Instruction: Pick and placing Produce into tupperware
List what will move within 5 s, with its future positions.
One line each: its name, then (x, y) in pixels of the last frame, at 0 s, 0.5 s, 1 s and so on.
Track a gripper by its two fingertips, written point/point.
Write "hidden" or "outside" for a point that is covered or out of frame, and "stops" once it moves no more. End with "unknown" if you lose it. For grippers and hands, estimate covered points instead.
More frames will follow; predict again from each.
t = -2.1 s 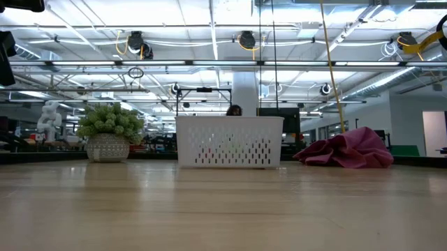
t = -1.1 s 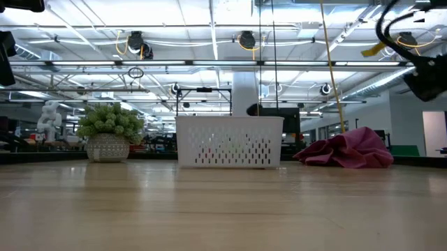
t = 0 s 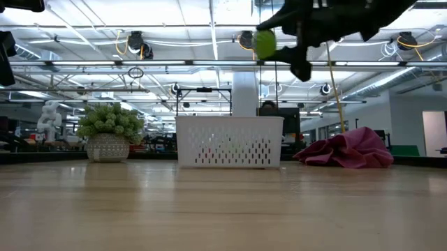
green round fruit: (265, 44) (229, 62) (240, 112) (253, 121) (252, 122) (250, 122) (247, 119) (247, 120) (247, 126) (247, 133) (246, 139)
robot's left gripper: (10, 79)/outside (6, 80)/outside (8, 80)/outside (12, 79)/outside (13, 79)/outside (13, 79)/outside (13, 79)/outside (19, 78)/(5, 58) (21, 78)/(6, 58) (24, 77)/(10, 58) (31, 76)/(18, 58)
robot's right gripper: (259, 29)/(260, 54) (222, 52)/(227, 70) (230, 106)/(239, 117) (244, 118)/(254, 127) (244, 120)/(254, 130) (240, 116)/(250, 128) (236, 114)/(246, 126) (236, 116)/(247, 127) (240, 118)/(251, 129) (240, 119)/(252, 130) (238, 122)/(254, 135)

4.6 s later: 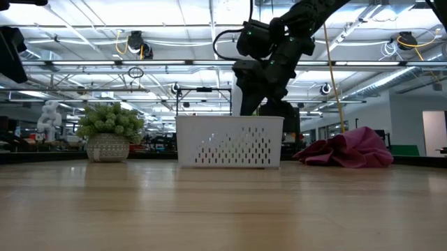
green round fruit: (247, 134) (246, 140) (246, 146) stops
white perforated plastic basket: (229, 142) (234, 142) (240, 142) stops
robot's left gripper: (24, 77)/(10, 58) (33, 76)/(21, 58) (49, 77)/(40, 62) (58, 24)/outside outside (78, 32)/(73, 15) (99, 50)/(101, 41) (116, 63)/(117, 55) (124, 73)/(122, 67) (129, 87)/(128, 83) (129, 88)/(129, 82)
robot's right gripper: (242, 121)/(254, 133) (234, 119)/(249, 133) (220, 59)/(228, 89) outside outside outside outside outside (415, 1)/(362, 26) (444, 1)/(382, 20) (389, 25)/(346, 46)

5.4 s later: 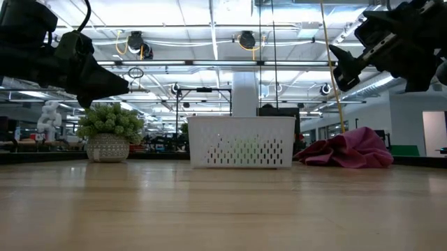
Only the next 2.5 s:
robot's right gripper: (366, 20)/(334, 50) (373, 32)/(341, 58) (406, 12)/(363, 40) (418, 4)/(370, 34) stops

